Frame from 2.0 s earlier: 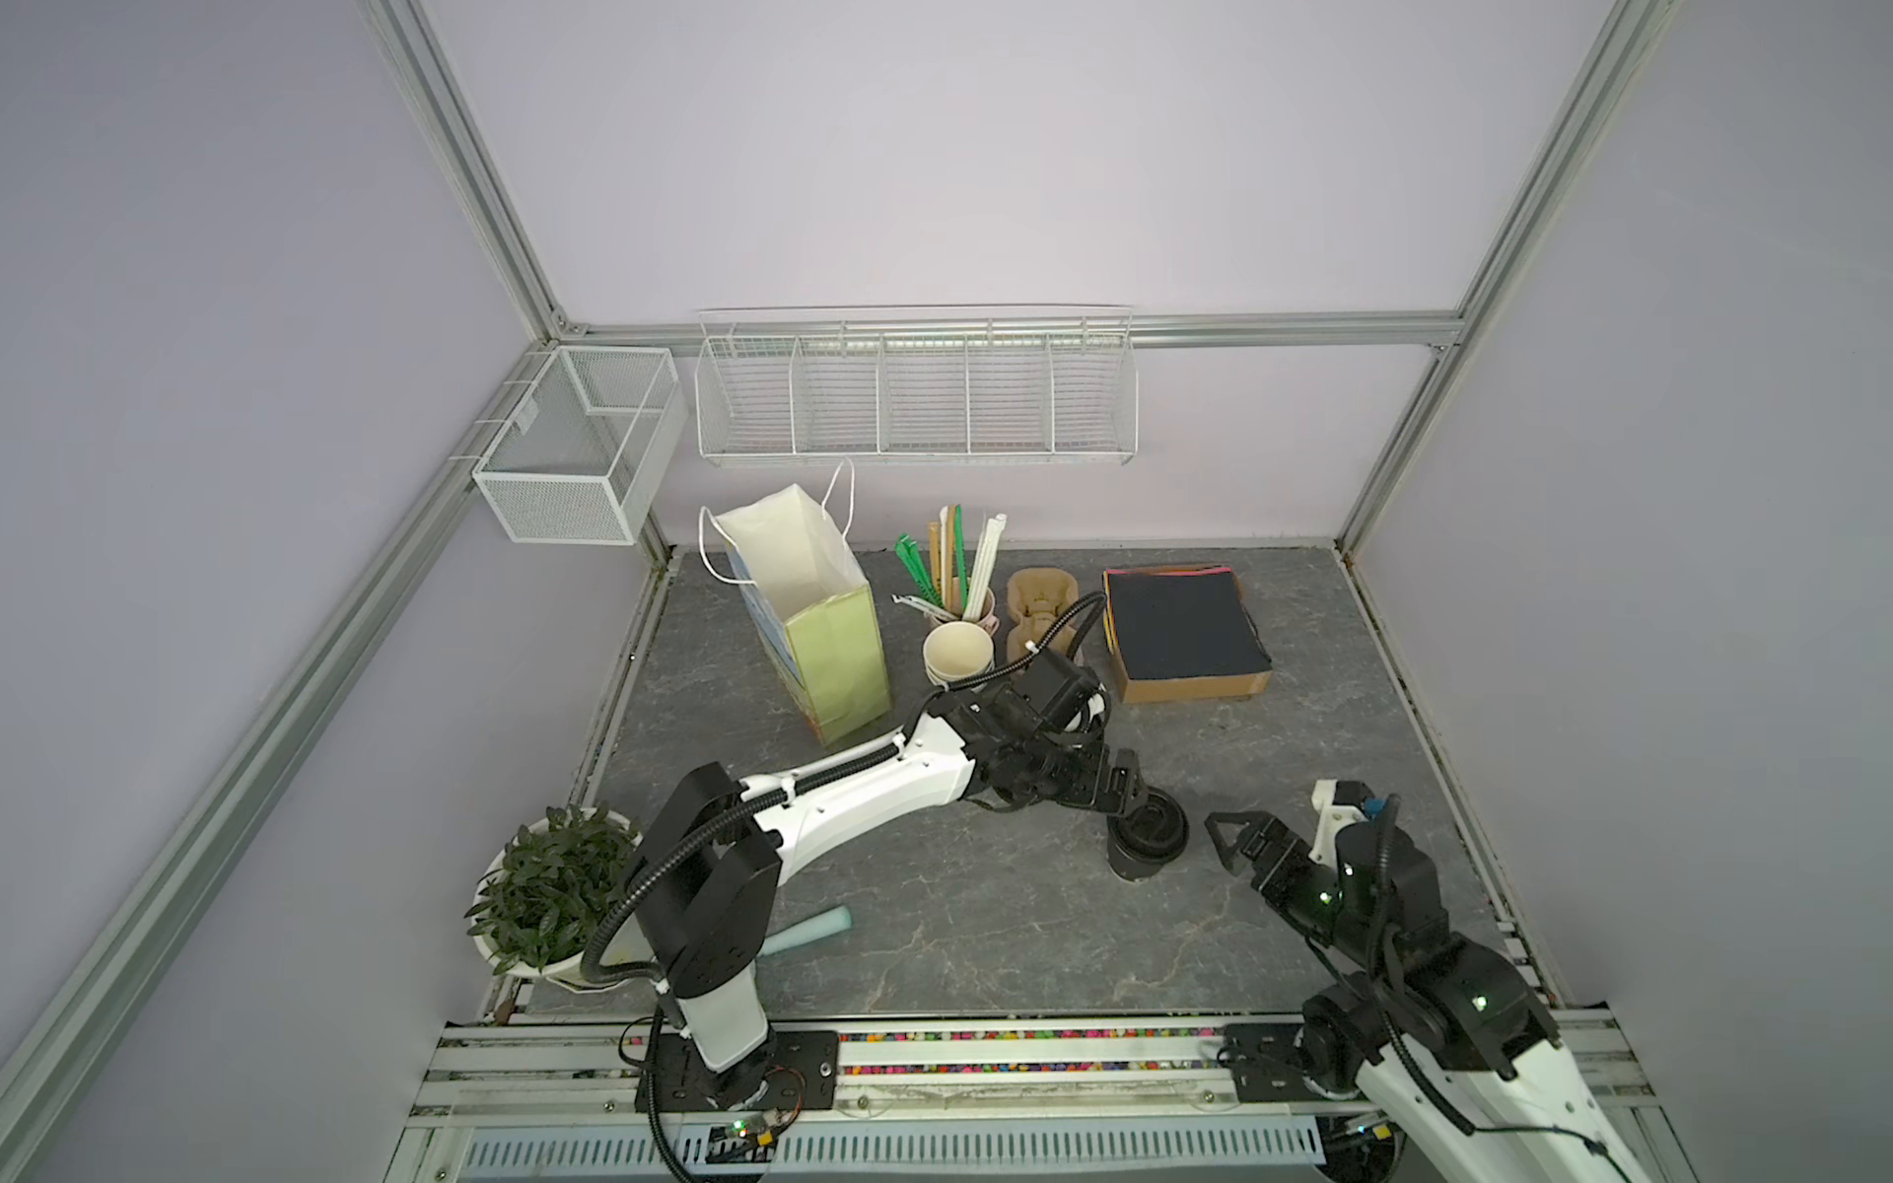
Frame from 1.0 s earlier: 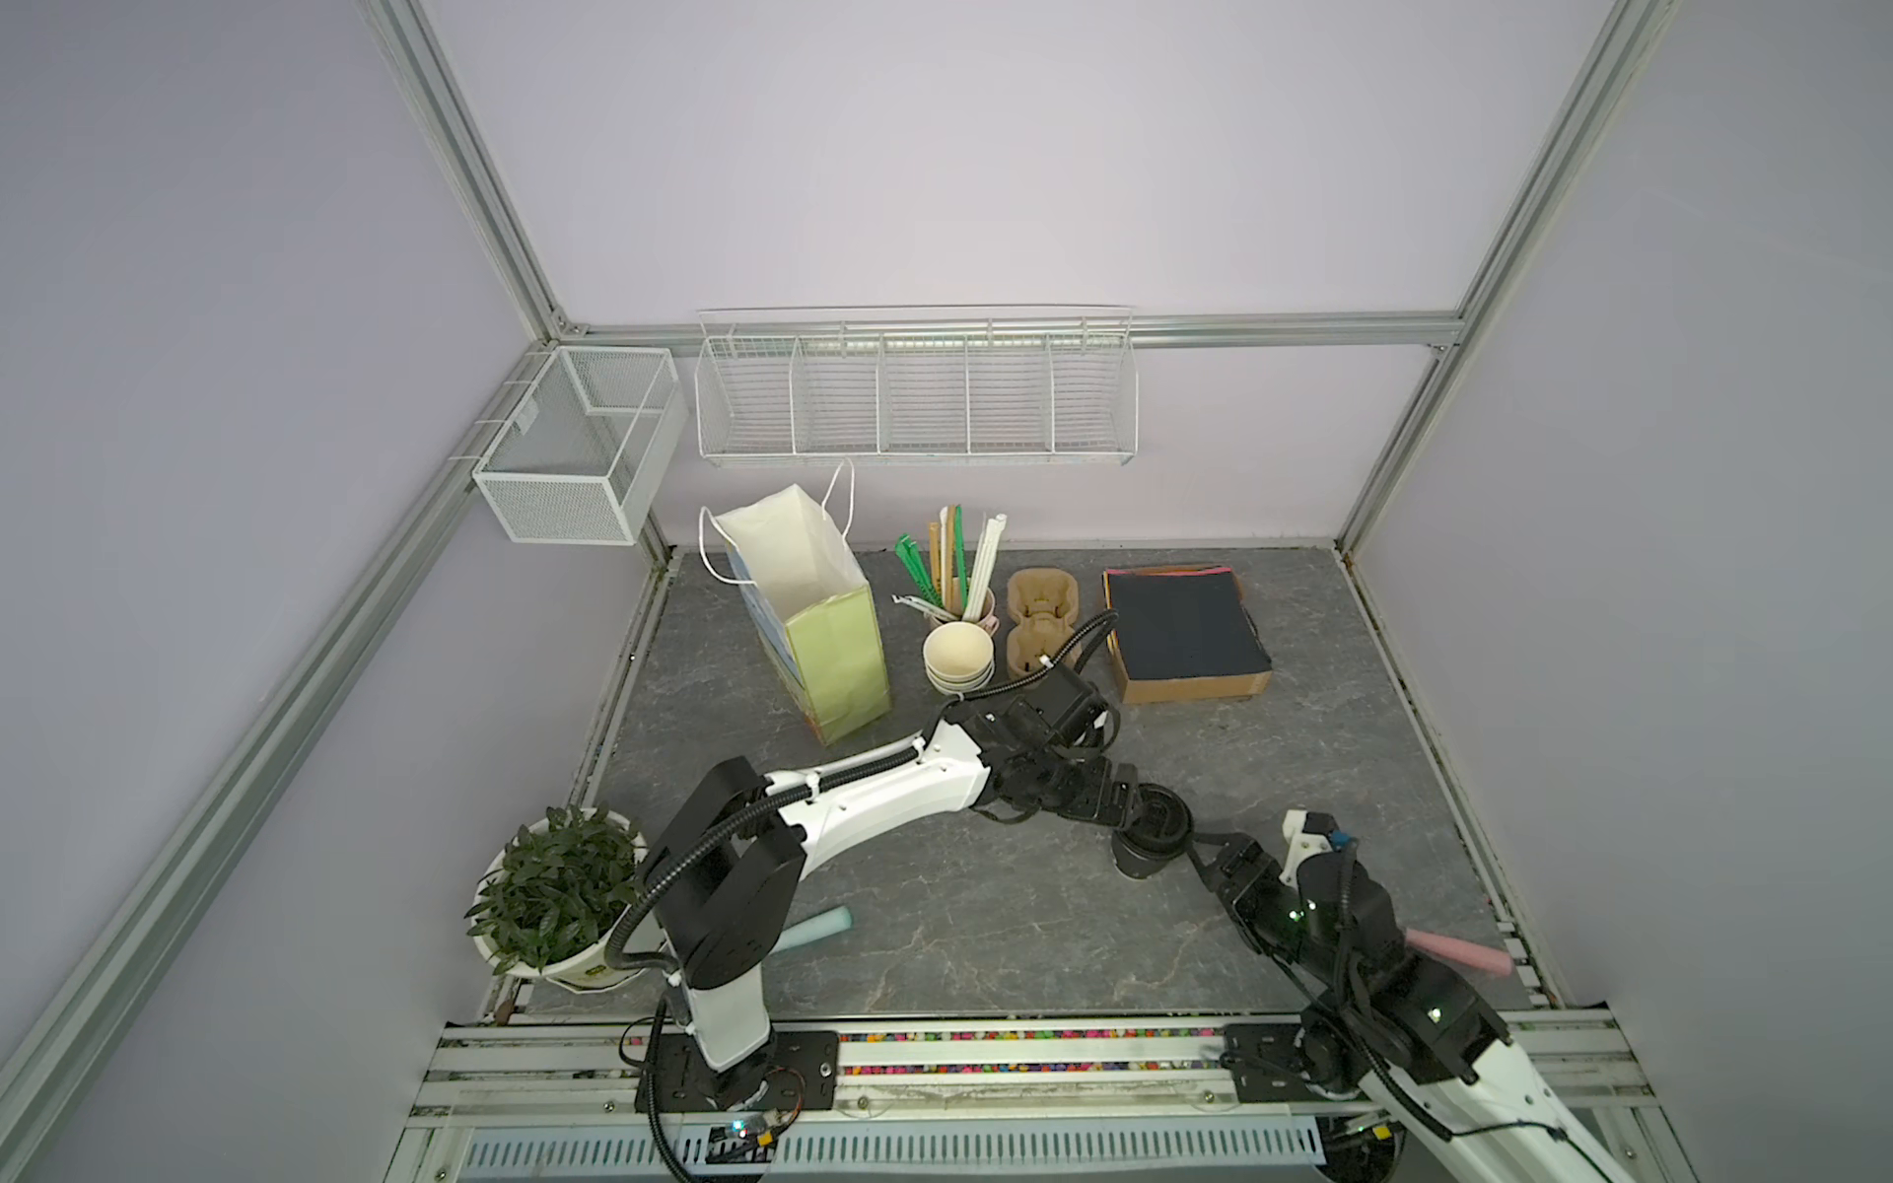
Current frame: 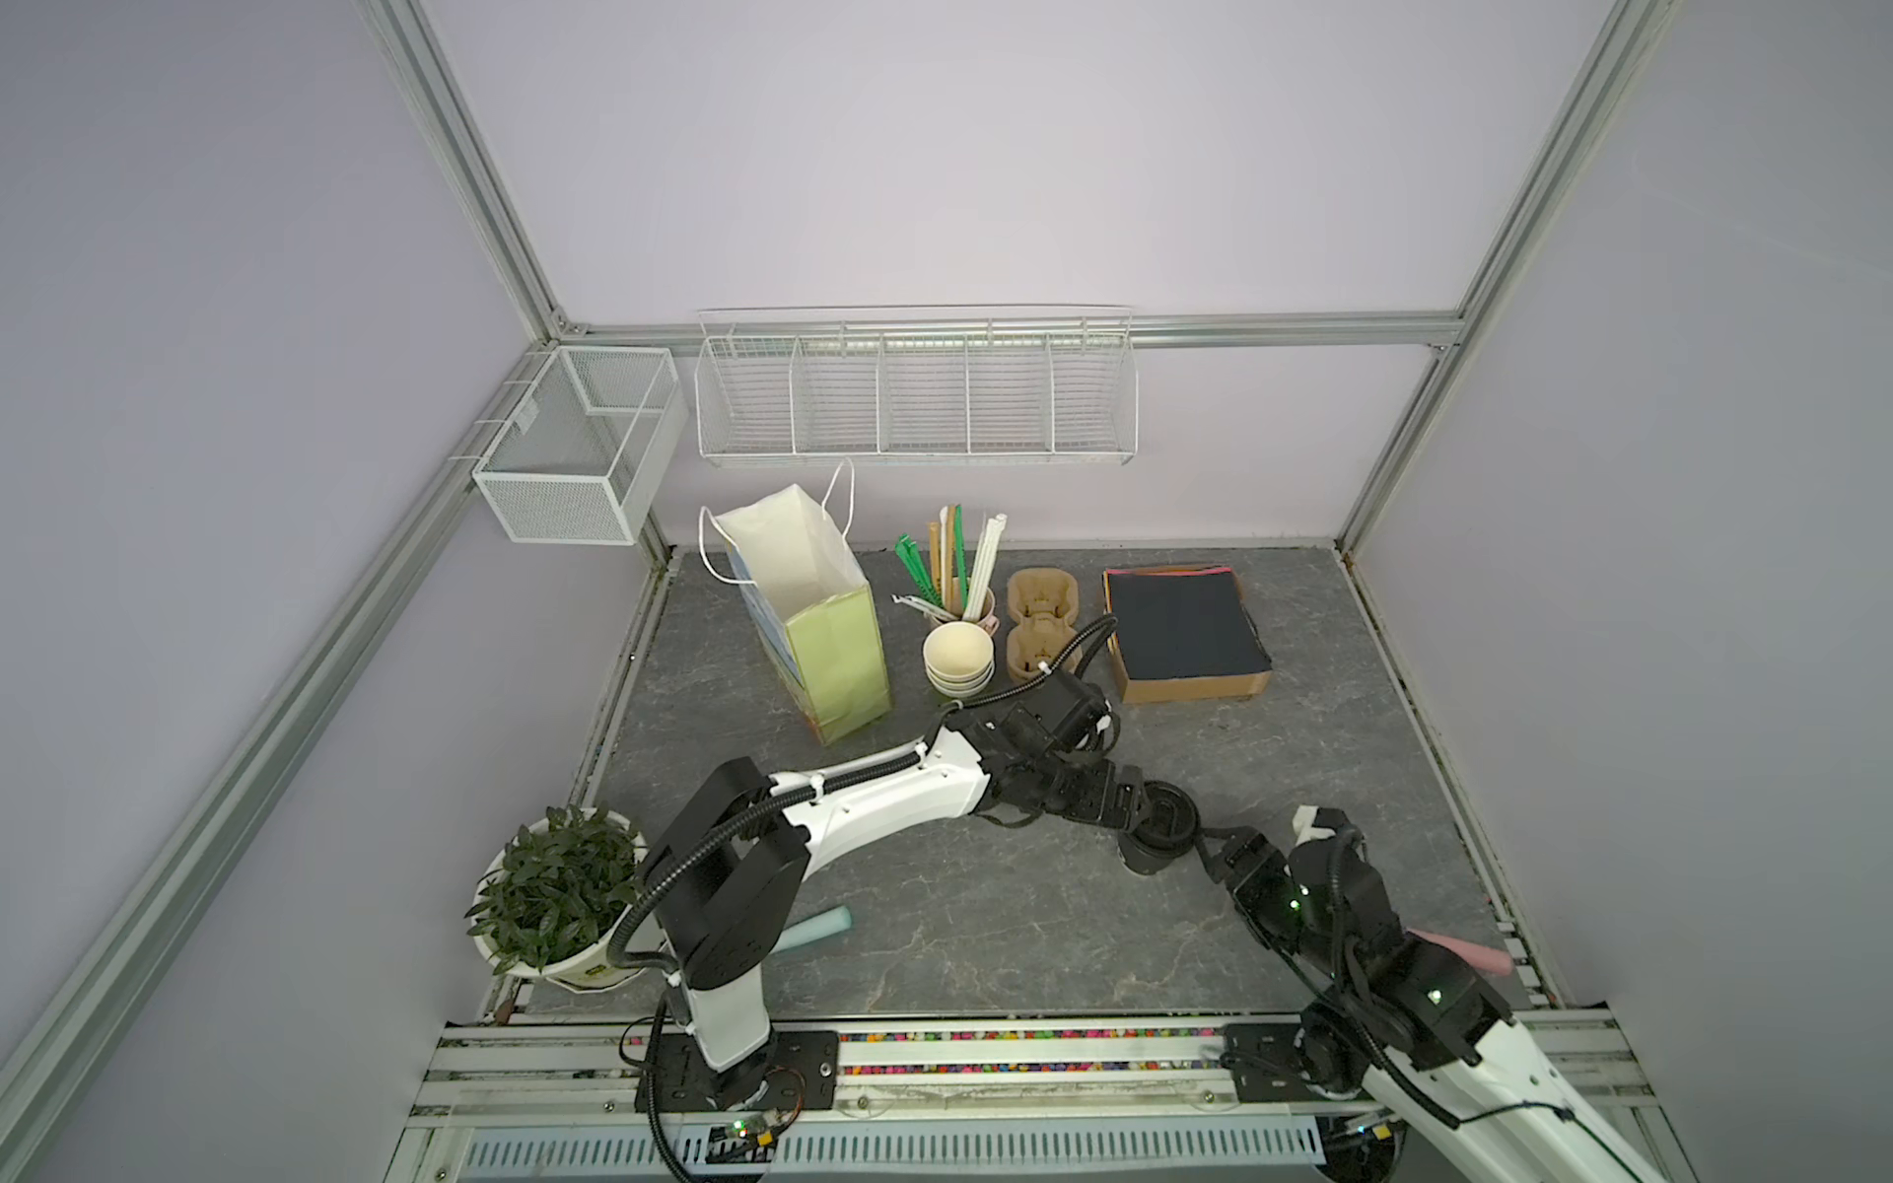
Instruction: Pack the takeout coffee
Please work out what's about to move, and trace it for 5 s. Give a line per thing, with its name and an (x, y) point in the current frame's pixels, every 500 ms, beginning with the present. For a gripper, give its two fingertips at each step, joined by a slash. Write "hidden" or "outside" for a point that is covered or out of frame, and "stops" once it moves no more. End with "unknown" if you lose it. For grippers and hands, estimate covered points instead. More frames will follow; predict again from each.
robot's left gripper: (1074, 803)/(1145, 815) (1080, 790)/(1154, 803) (1061, 785)/(1134, 795) (1038, 799)/(1109, 803) (1044, 794)/(1113, 795) (1045, 797)/(1111, 798) (1043, 800)/(1109, 798) (1053, 791)/(1116, 786) (1058, 807)/(1110, 803) stops
robot's right gripper: (1196, 834)/(1228, 877) (1183, 814)/(1232, 852) (1176, 776)/(1216, 792) (1151, 779)/(1173, 786) (1163, 798)/(1176, 801) stops

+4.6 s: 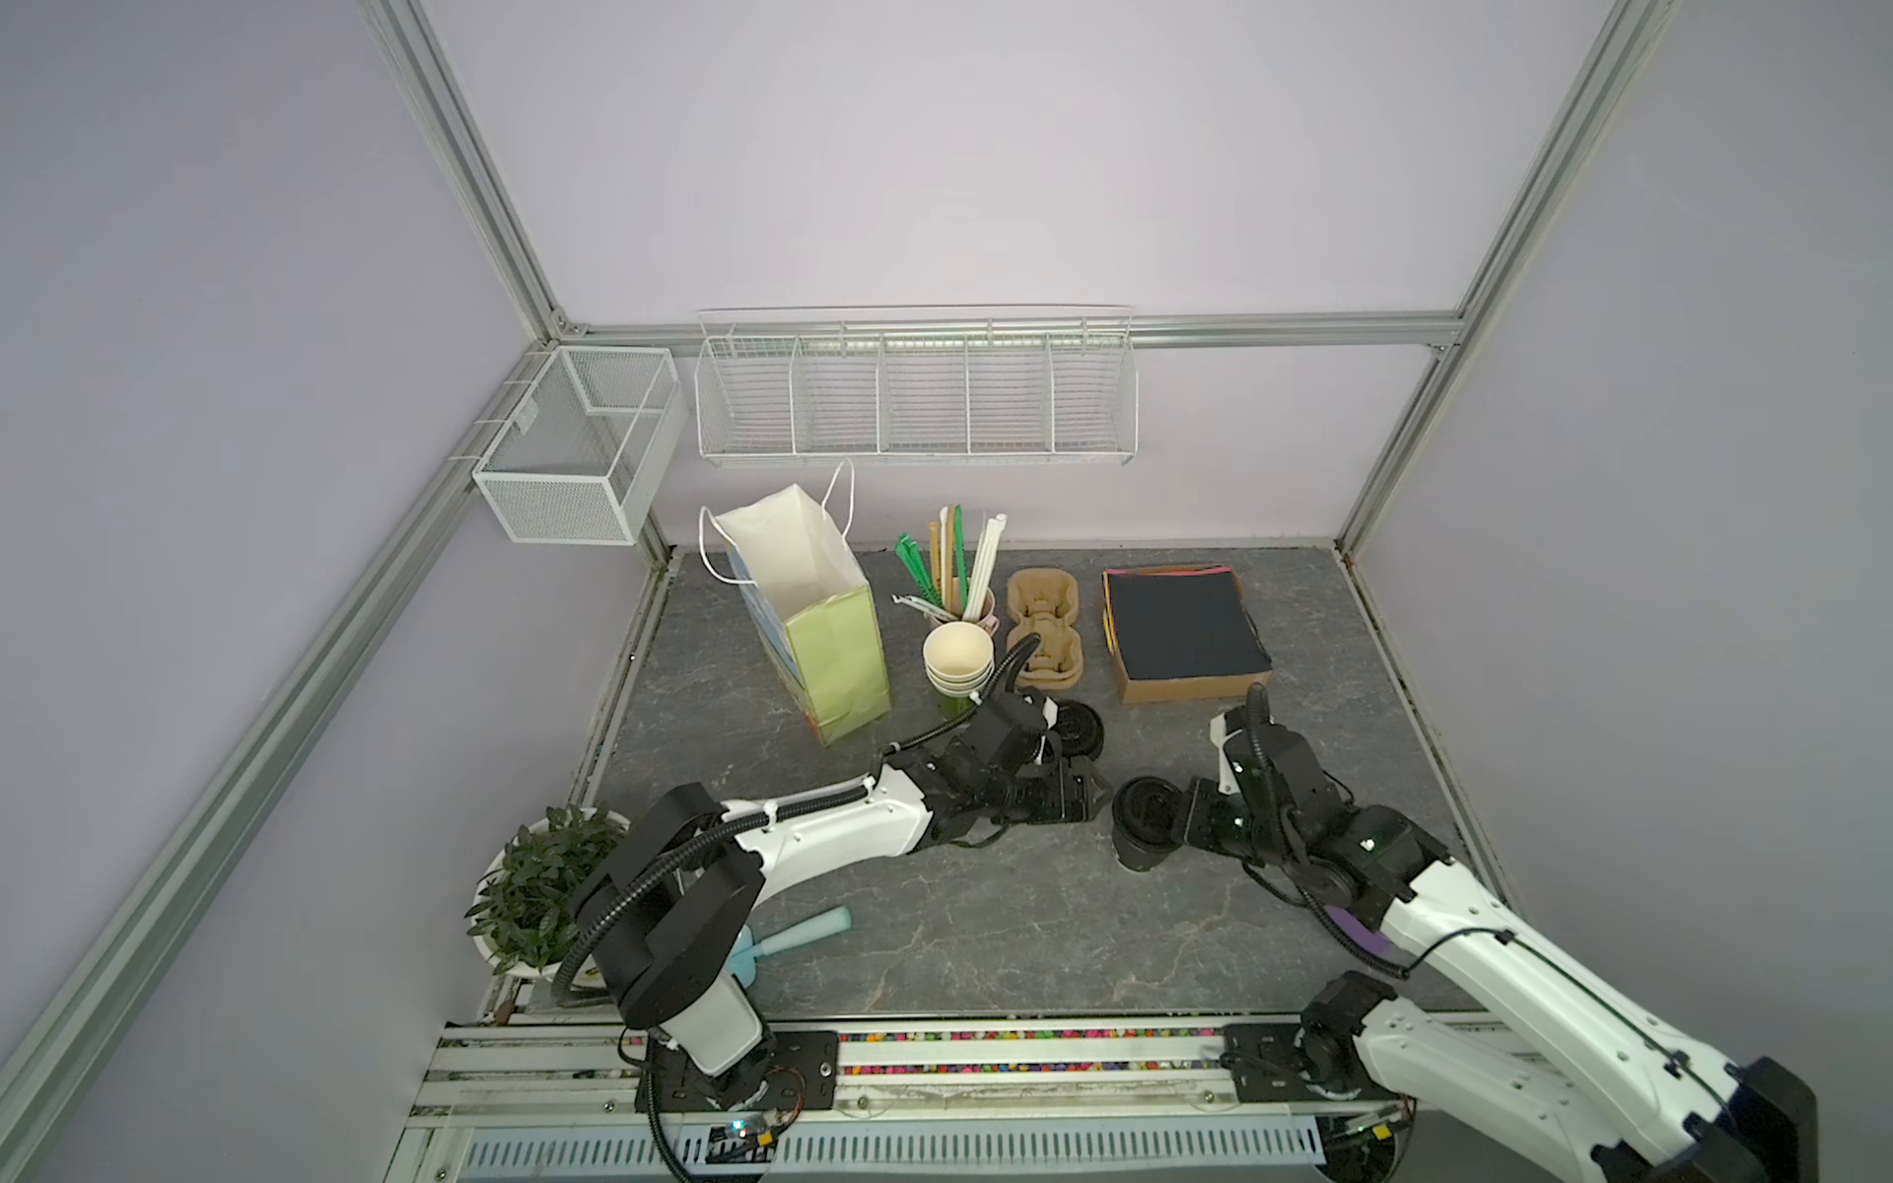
black lidded coffee cup: (1148, 822) (1148, 822) (1148, 822) (1148, 822) (1148, 822) (1148, 822) (1148, 822) (1148, 822) (1162, 814) (1231, 769) (1314, 711)
robot's left gripper: (1055, 801)/(1110, 796) (1068, 808)/(1115, 803) (1078, 809)/(1114, 806) (1069, 808)/(1117, 805) (1047, 702)/(1117, 700) (941, 710)/(1017, 700) (882, 729)/(962, 719) (873, 735)/(955, 725) (870, 737)/(951, 727) (875, 709)/(959, 702) (882, 685)/(965, 678)
robot's right gripper: (1169, 806)/(1172, 807) (1168, 806)/(1171, 807) (1167, 805)/(1170, 806) (1168, 806)/(1171, 807) (1159, 789)/(1184, 796) (1140, 780)/(1208, 784) (1116, 818)/(1189, 810) (1118, 820)/(1186, 806) (1130, 816)/(1186, 804) (1212, 758)/(1273, 761) (1315, 693)/(1369, 719)

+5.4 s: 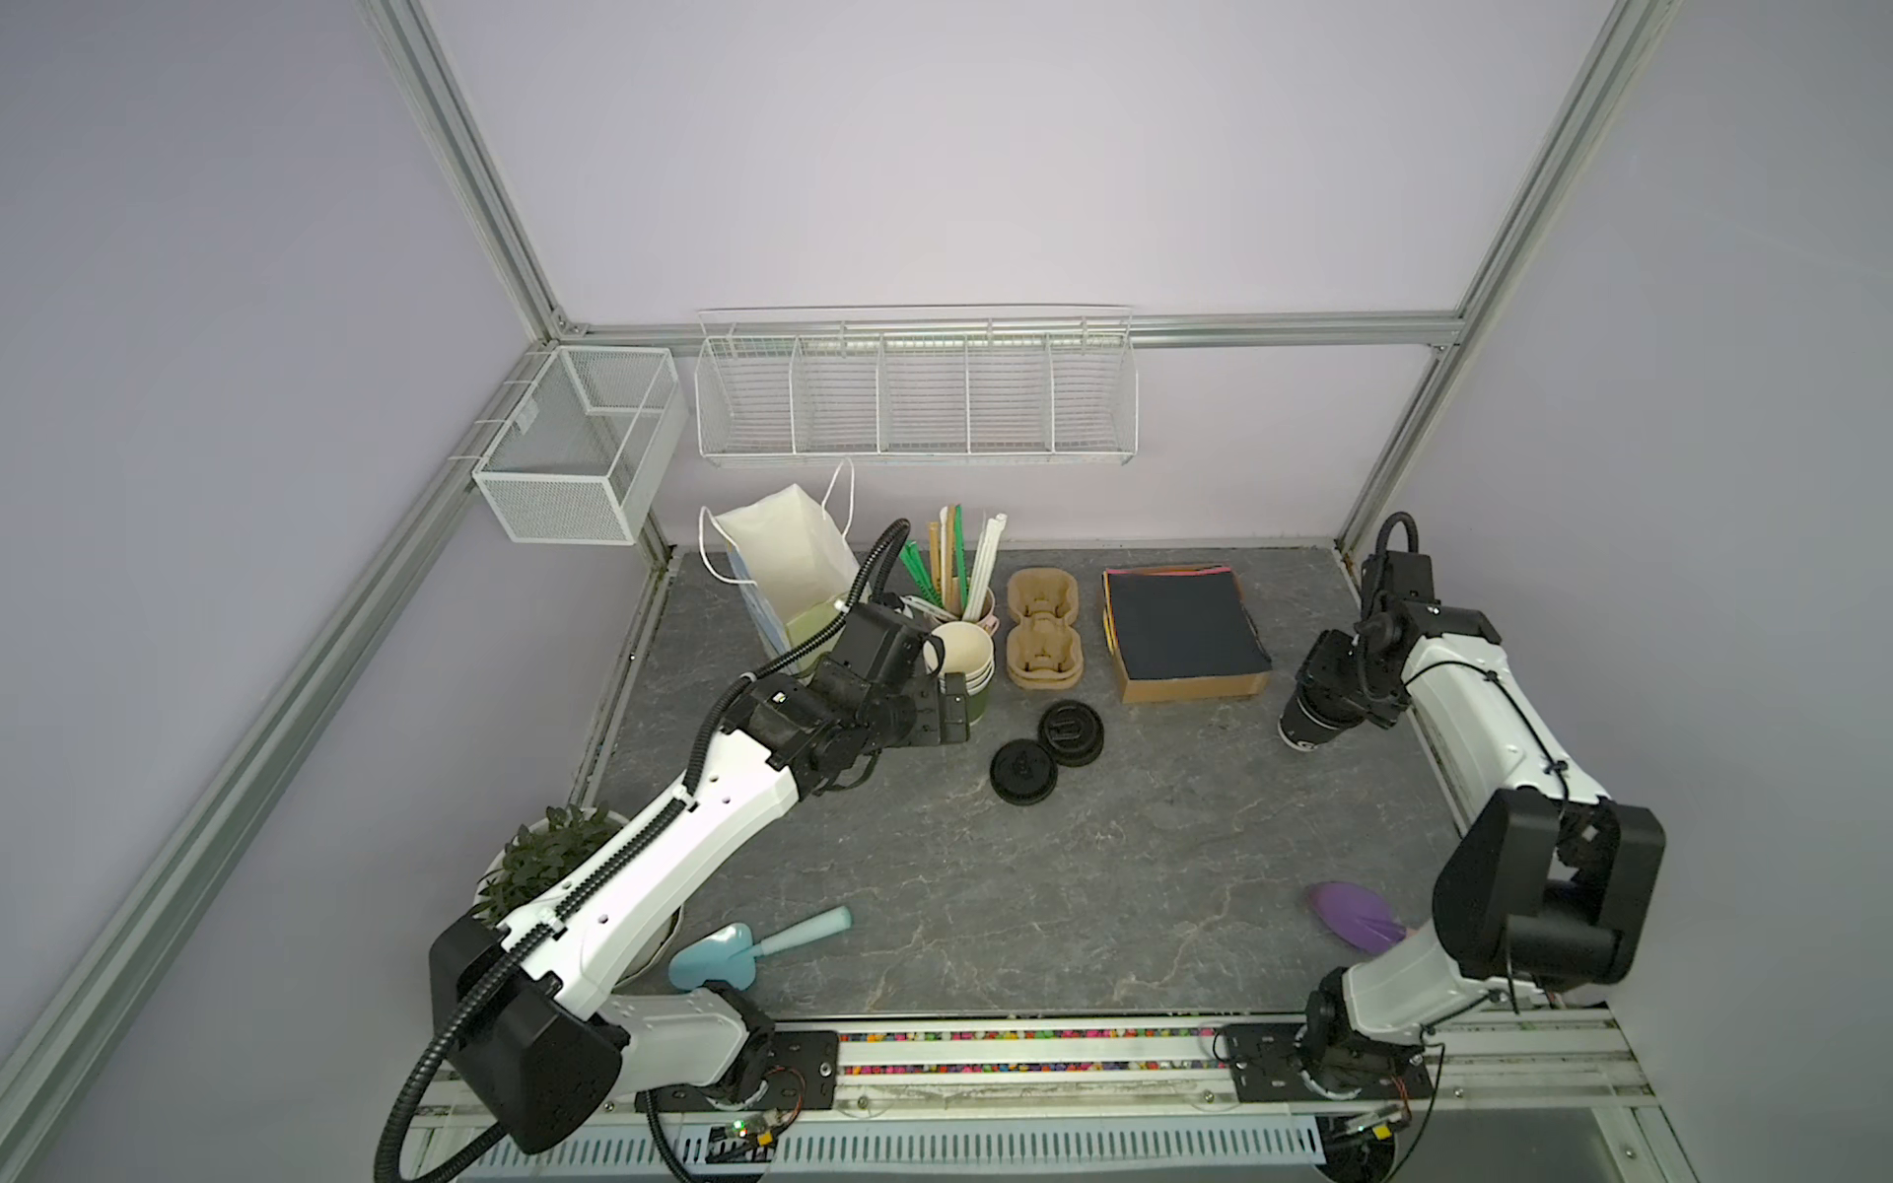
robot's left gripper: (885, 709)/(965, 703) (884, 712)/(964, 707) (844, 687)/(931, 682) (793, 689)/(884, 684) stops
robot's right gripper: (1310, 678)/(1361, 706) (1299, 666)/(1365, 702) (1250, 619)/(1315, 646) (1081, 648)/(1118, 659) (1057, 645)/(1084, 656) (1058, 650)/(1081, 659) (1062, 646)/(1074, 651) stops

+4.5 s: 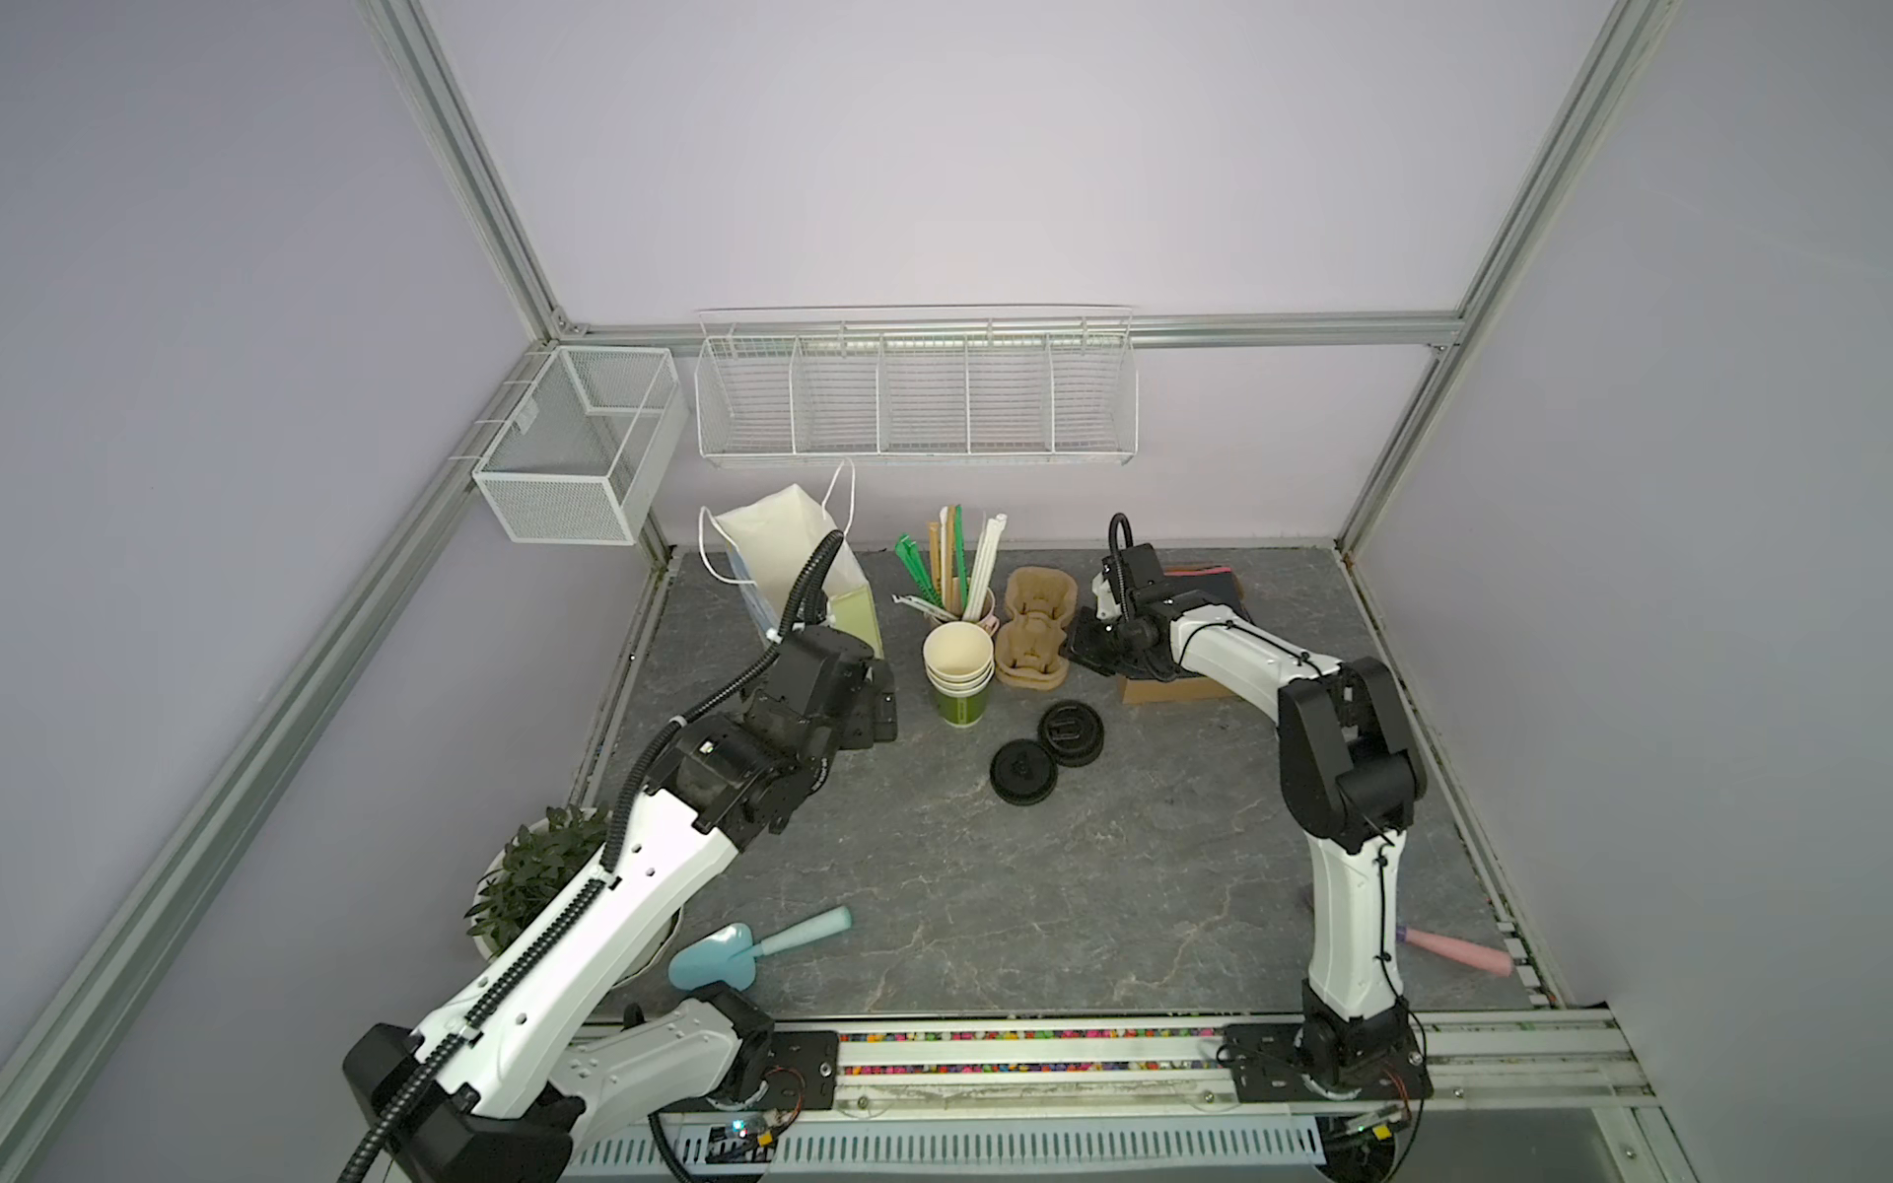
brown pulp cup carrier: (1035, 627) (1032, 624) (1027, 619) (1024, 616) (1029, 603) (1044, 589) (1118, 673) (1174, 780) (1190, 813) stops
robot's left gripper: (787, 688)/(878, 684) (788, 688)/(878, 684) (787, 688)/(877, 684) (789, 688)/(879, 684) (789, 689)/(880, 685) (789, 689)/(879, 685) (783, 686)/(875, 681) (818, 697)/(905, 692) (905, 752)/(984, 750) (972, 797)/(1047, 795) (998, 825)/(1070, 824)
robot's right gripper: (1057, 650)/(1071, 656) (1054, 648)/(1062, 652) (1042, 638)/(1050, 642) (1043, 636)/(1045, 638) (1047, 623)/(1049, 624) (1064, 621)/(1066, 622) (1153, 685)/(1155, 686) (1213, 824)/(1216, 825) (1220, 850)/(1228, 854) (1214, 809)/(1265, 835) (1224, 797)/(1283, 826)

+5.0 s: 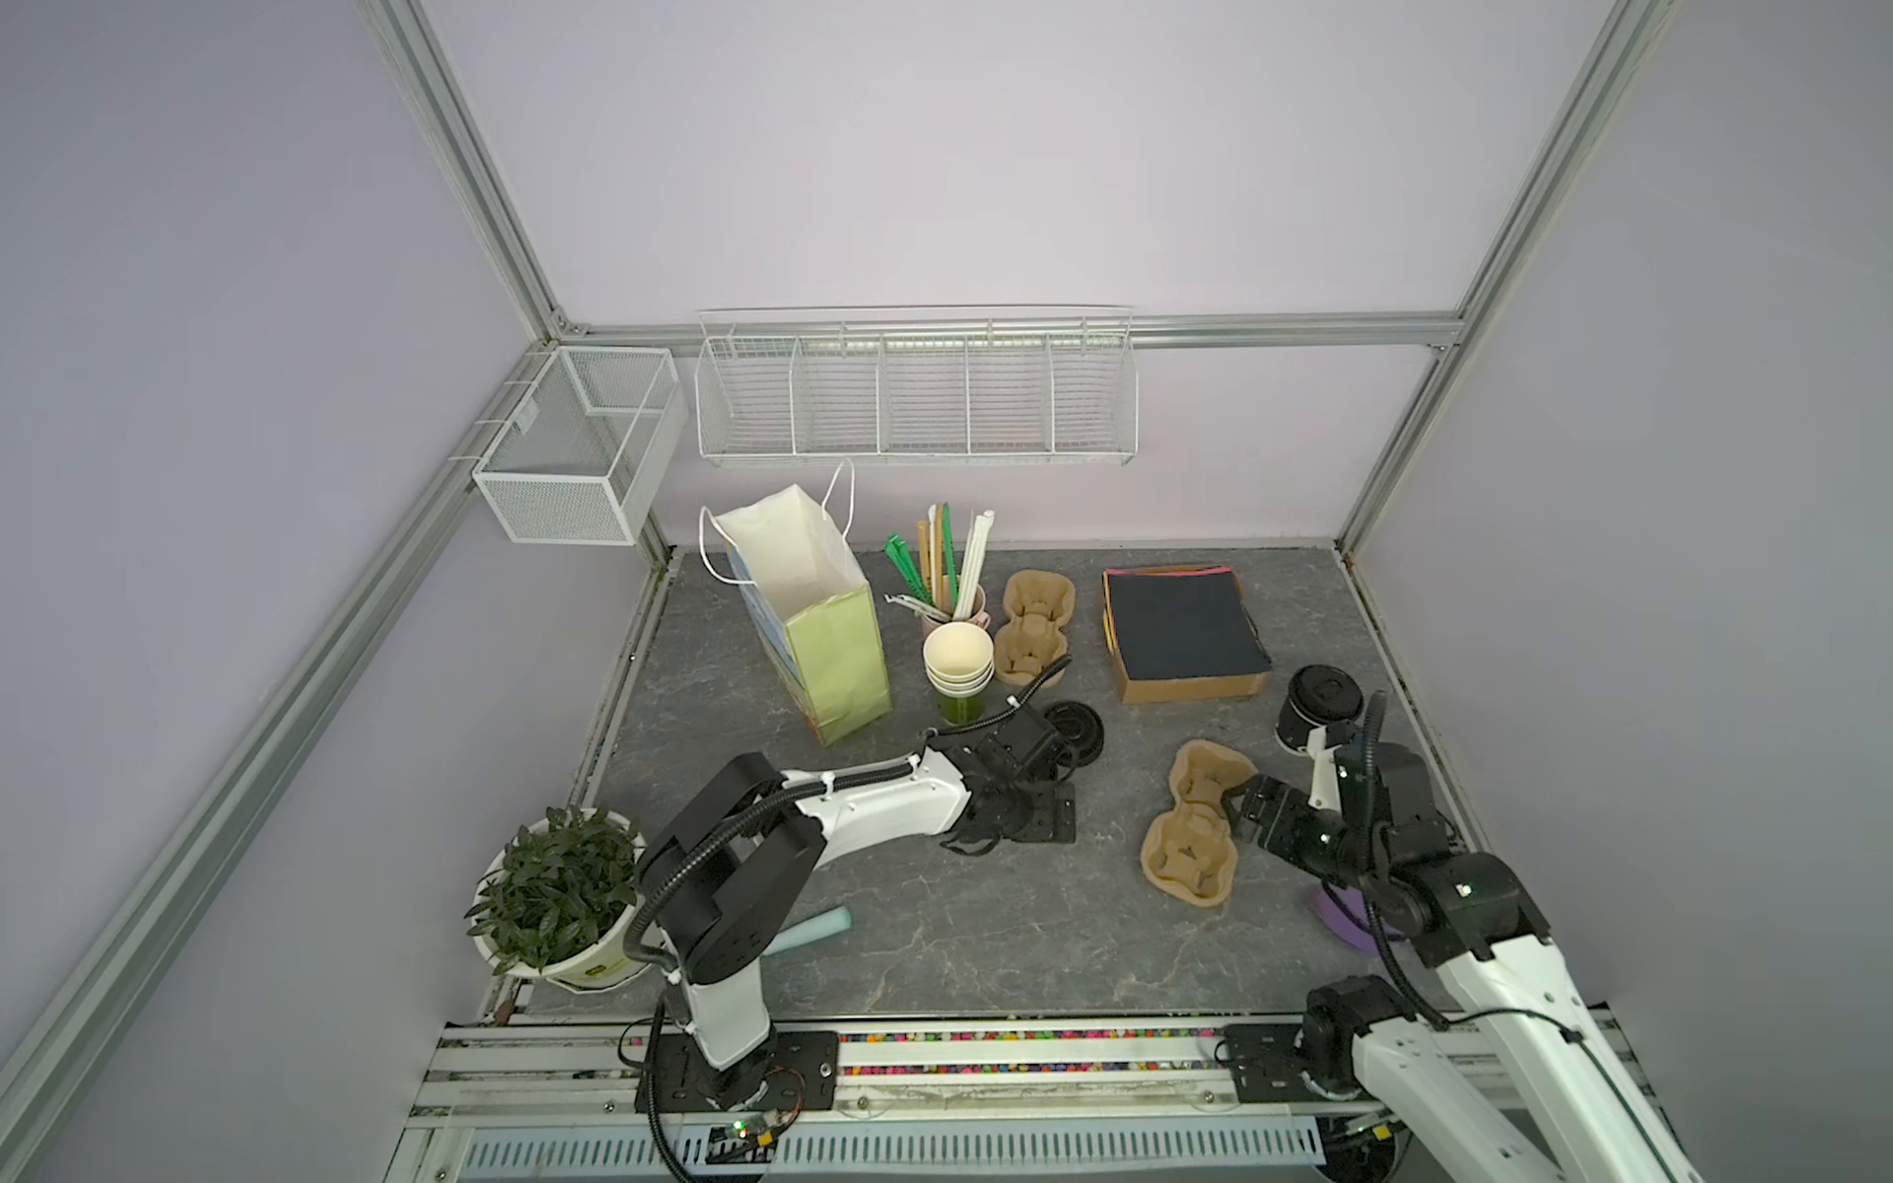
green and white paper bag: (808, 612) (808, 612) (808, 612) (808, 612) (808, 612) (808, 612) (808, 612) (804, 610) (777, 595) (808, 575) (878, 635)
robot's left gripper: (998, 825)/(1070, 824) (1023, 793)/(1093, 795) (1028, 755)/(1098, 757) (978, 650)/(1060, 644) (773, 629)/(854, 592) (722, 631)/(782, 590) (750, 616)/(785, 592) (761, 609)/(769, 603) (748, 595)/(750, 594) (740, 589)/(743, 587) (802, 667)/(804, 666)
robot's right gripper: (1224, 797)/(1283, 826) (1232, 794)/(1294, 822) (1234, 800)/(1298, 830) (1224, 795)/(1289, 830) (1194, 779)/(1261, 804) (1183, 770)/(1251, 789) (1180, 773)/(1249, 790) (1183, 774)/(1252, 790) (1187, 774)/(1256, 790) (1191, 758)/(1261, 773) (1202, 760)/(1274, 776)

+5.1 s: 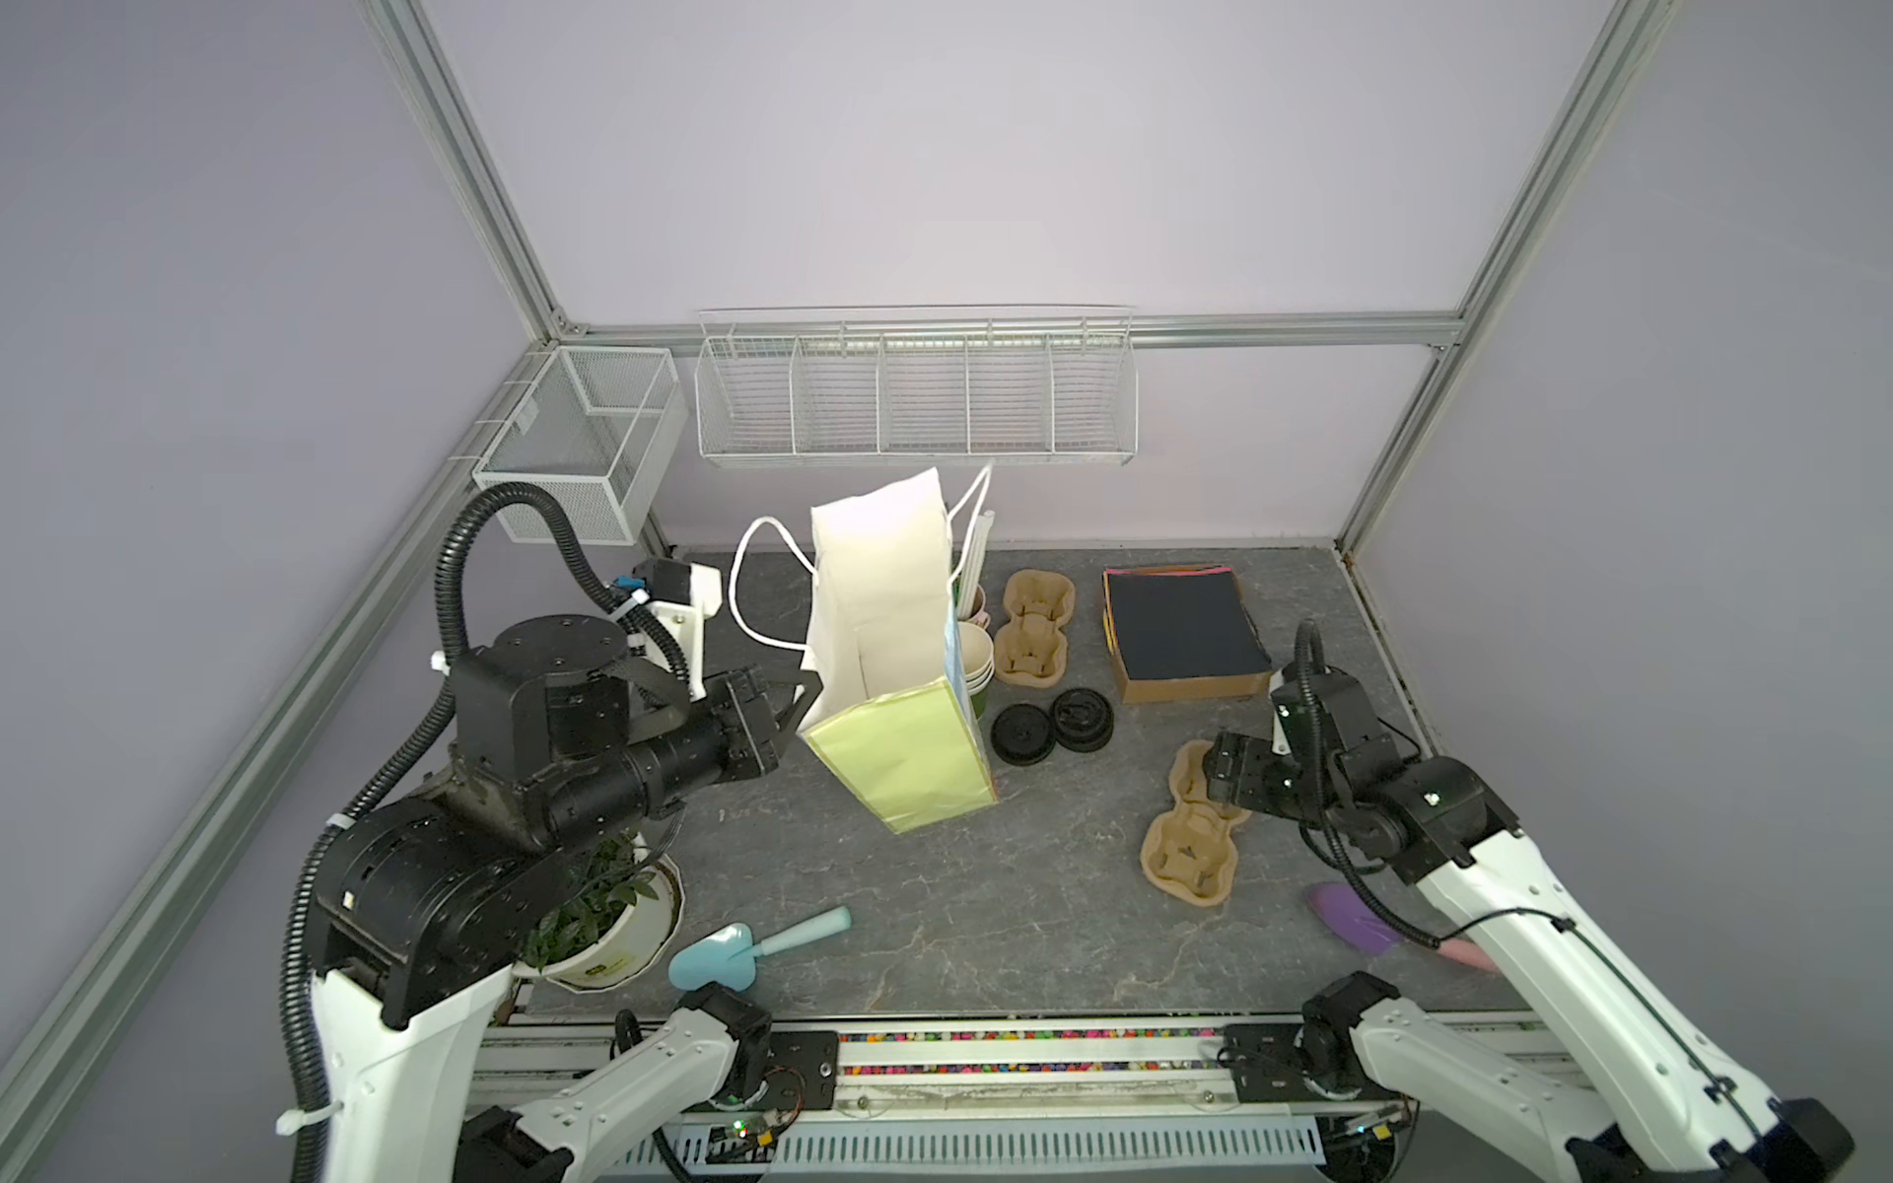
green and white paper bag: (893, 651) (939, 714) (985, 778) stops
robot's left gripper: (819, 681)/(821, 680) (884, 761)/(886, 761) (918, 774)/(921, 773) (928, 772)/(931, 772) (936, 764)/(939, 764) (937, 763)/(939, 763) (939, 765)/(941, 765) (941, 767)/(943, 767) (941, 774)/(944, 774) (930, 770)/(957, 765) (906, 749)/(946, 742)
robot's right gripper: (1205, 761)/(1277, 778) (1212, 776)/(1286, 800) (1193, 801)/(1265, 827) (1184, 813)/(1253, 838) (1172, 816)/(1240, 837) (1168, 816)/(1236, 835) (1168, 808)/(1235, 829) stops

